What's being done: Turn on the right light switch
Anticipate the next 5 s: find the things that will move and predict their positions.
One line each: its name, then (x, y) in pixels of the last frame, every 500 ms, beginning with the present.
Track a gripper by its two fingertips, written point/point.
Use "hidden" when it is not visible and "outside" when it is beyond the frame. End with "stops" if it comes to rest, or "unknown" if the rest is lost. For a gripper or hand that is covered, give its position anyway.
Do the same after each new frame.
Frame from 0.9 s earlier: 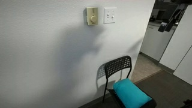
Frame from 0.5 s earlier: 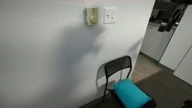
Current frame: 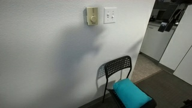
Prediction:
gripper: (166, 31)/(161, 31) (165, 31)/(160, 32) (156, 30)/(153, 32) (142, 31)/(142, 34) (142, 31)/(142, 34) (143, 31)/(142, 36) (137, 30)/(137, 36) (130, 27)/(131, 34) (128, 26)/(130, 34) (120, 23)/(122, 31) (114, 24)/(116, 32)

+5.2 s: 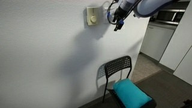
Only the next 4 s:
gripper: (113, 22)/(115, 30) (112, 20)/(114, 28) (112, 20)/(114, 28) (113, 19)/(115, 28) (113, 16)/(115, 26) (113, 16)/(115, 26) (114, 15)/(116, 25) (119, 4)/(121, 14) (120, 5)/(122, 15)

